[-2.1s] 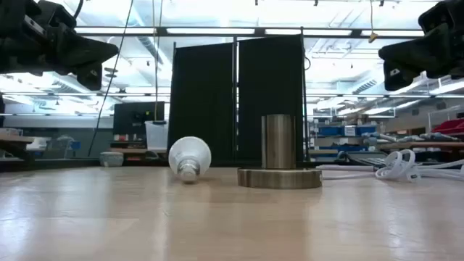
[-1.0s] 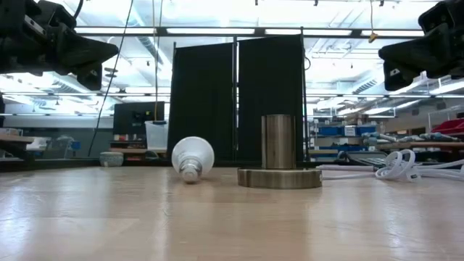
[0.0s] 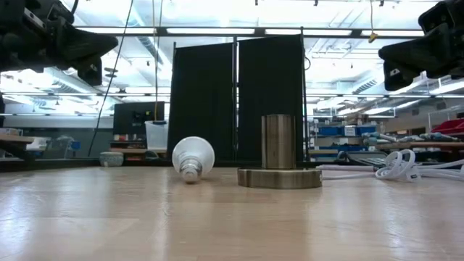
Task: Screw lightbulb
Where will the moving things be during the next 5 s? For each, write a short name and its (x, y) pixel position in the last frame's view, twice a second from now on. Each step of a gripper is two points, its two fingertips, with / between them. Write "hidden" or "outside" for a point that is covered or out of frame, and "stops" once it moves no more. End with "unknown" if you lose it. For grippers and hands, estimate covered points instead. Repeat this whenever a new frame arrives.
robot's left gripper: (117, 47)/(116, 45) (120, 48)/(119, 46) (127, 54)/(127, 52) (140, 15)/(139, 14) (121, 12)/(119, 10) (99, 2)/outside (107, 28)/(104, 26) (107, 56)/(104, 55) (128, 116)/(125, 115) (156, 155)/(154, 155) (196, 177)/(195, 177)
robot's right gripper: (381, 51)/(378, 53) (381, 45)/(378, 47) (377, 12)/(375, 15) outside outside outside (172, 58)/(190, 78) (197, 91)/(216, 106) (226, 109)/(240, 120) (248, 119)/(260, 128) (262, 122)/(274, 131)

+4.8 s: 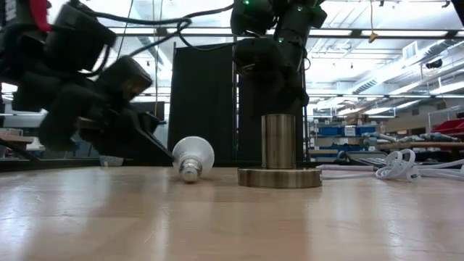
white light bulb: (193, 159) (208, 159) (223, 158) (239, 158) (251, 158) (261, 158) (261, 158) (268, 158) (273, 158) (276, 158) (277, 159)
brushed metal lamp base with socket: (279, 154) (280, 154) (280, 154) (281, 154) (283, 154) (286, 154) (287, 154) (297, 154) (299, 154) (298, 154) (295, 154)
robot's left gripper: (177, 168)/(176, 169) (220, 178)/(220, 179) (228, 170)/(228, 171) (226, 174)/(226, 174) (243, 157)/(243, 158) (244, 159)/(244, 160) (239, 171)/(240, 171) (250, 164)/(251, 164) (255, 159)/(255, 159) (262, 146)/(262, 147) (261, 150)/(261, 150)
robot's right gripper: (256, 121)/(268, 130) (265, 121)/(277, 130) (262, 119)/(271, 127) (271, 133)/(267, 134) (284, 167)/(276, 165) (296, 172)/(288, 168) (289, 166)/(280, 161) (283, 158)/(271, 150) (276, 148)/(262, 140) (280, 146)/(260, 138) (277, 163)/(257, 154)

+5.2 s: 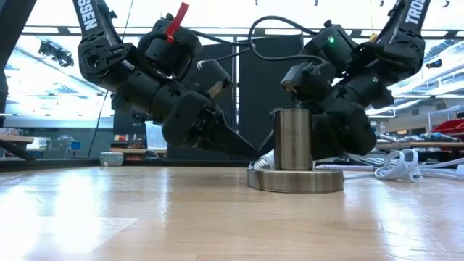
white light bulb: (278, 159) (277, 159) (279, 159) (275, 158) (275, 157) (276, 157) (277, 156) (286, 130) (303, 67) (315, 27) (320, 42)
robot's left gripper: (257, 157)/(257, 157) (255, 160)/(255, 160) (253, 163)/(253, 164) (250, 168)/(250, 168) (250, 168)/(250, 168) (245, 175)/(245, 176) (242, 178)/(242, 179) (243, 147)/(244, 148) (244, 81)/(244, 80) (256, 106)/(257, 105) (269, 125)/(274, 122)
robot's right gripper: (277, 166)/(257, 157) (280, 174)/(264, 167) (285, 170)/(265, 163) (281, 161)/(265, 153) (276, 157)/(264, 152) (270, 174)/(259, 170) (269, 176)/(260, 173) (279, 157)/(273, 154) (294, 80)/(288, 88) (307, 43)/(300, 59) (315, 58)/(305, 73)

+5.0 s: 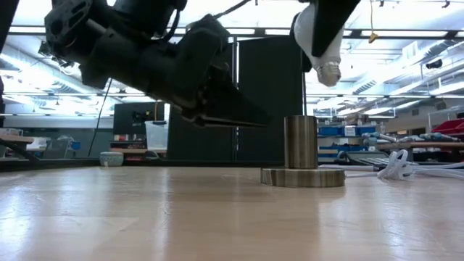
white light bulb: (320, 42) (298, 47) (296, 82) (293, 89) (296, 88) (299, 85) (303, 85) (306, 86) (305, 87) (307, 83) (310, 78)
brushed metal lamp base with socket: (302, 154) (302, 154) (302, 154) (305, 154) (307, 154) (308, 154) stops
robot's left gripper: (269, 125)/(274, 122) (269, 137)/(272, 137) (275, 150)/(279, 149) (275, 150)/(279, 150) (276, 145)/(281, 144) (277, 112)/(281, 109) (278, 103)/(281, 100) (287, 101)/(290, 99) (286, 102)/(290, 101) stops
robot's right gripper: (315, 58)/(305, 73) (289, 62)/(280, 74) (289, 102)/(280, 106) (293, 108)/(283, 111) (296, 94)/(286, 101) (307, 97)/(295, 100) (318, 106)/(305, 108) (331, 104)/(318, 108) (343, 100)/(326, 106) (360, 97)/(340, 104) (331, 96)/(319, 101)

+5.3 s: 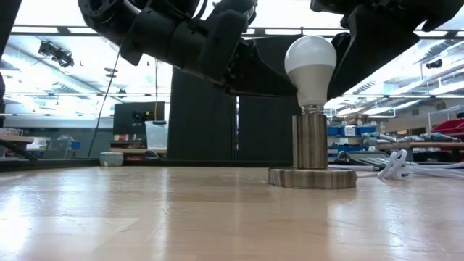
white light bulb: (311, 75) (308, 79) (304, 83) (303, 86) (311, 84) (311, 85) (312, 86) (317, 87) (321, 89) (313, 90) (274, 91)
brushed metal lamp base with socket: (311, 154) (311, 154) (311, 154) (311, 154) (312, 154) (312, 154) (312, 154) (312, 154) (312, 154) (308, 154) (291, 154)
robot's left gripper: (292, 96)/(296, 95) (290, 102)/(294, 101) (281, 95)/(283, 95) (282, 96)/(283, 95) (287, 86)/(289, 84) (286, 87)/(289, 85) (279, 97)/(281, 96) (271, 106)/(272, 105) (258, 107)/(260, 104) (265, 126)/(267, 122) (268, 132)/(272, 128)
robot's right gripper: (331, 97)/(320, 102) (327, 94)/(318, 101) (318, 97)/(311, 102) (323, 97)/(315, 102) (325, 93)/(319, 101) (313, 88)/(311, 99) (315, 91)/(312, 104) (309, 91)/(306, 104) (304, 91)/(301, 104) (306, 100)/(299, 110) (302, 107)/(295, 115)

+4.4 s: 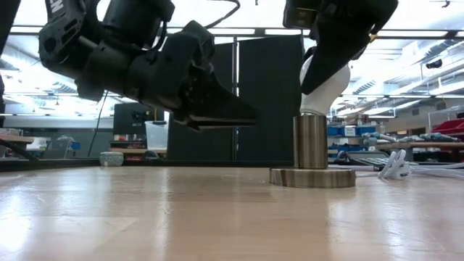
white light bulb: (321, 89) (282, 91) (273, 90) (275, 89) (280, 87) (286, 85) (289, 84) (288, 84) (295, 82) (293, 83) (289, 86)
brushed metal lamp base with socket: (312, 154) (294, 154) stops
robot's left gripper: (261, 124)/(263, 120) (268, 132)/(272, 128) (269, 125)/(272, 122) (262, 111)/(264, 108) (266, 103)/(269, 100) (271, 98)/(274, 95) (269, 102)/(272, 99) (269, 104)/(272, 100) (268, 104)/(272, 100) (259, 105)/(262, 103) (260, 95)/(262, 91)
robot's right gripper: (303, 95)/(297, 106) (304, 109)/(297, 116) (311, 106)/(301, 113) (303, 85)/(295, 97) (306, 93)/(299, 103) (300, 103)/(296, 109) (306, 94)/(302, 100) (333, 102)/(321, 113) (322, 80)/(311, 95) (304, 81)/(300, 96) (303, 80)/(299, 96)

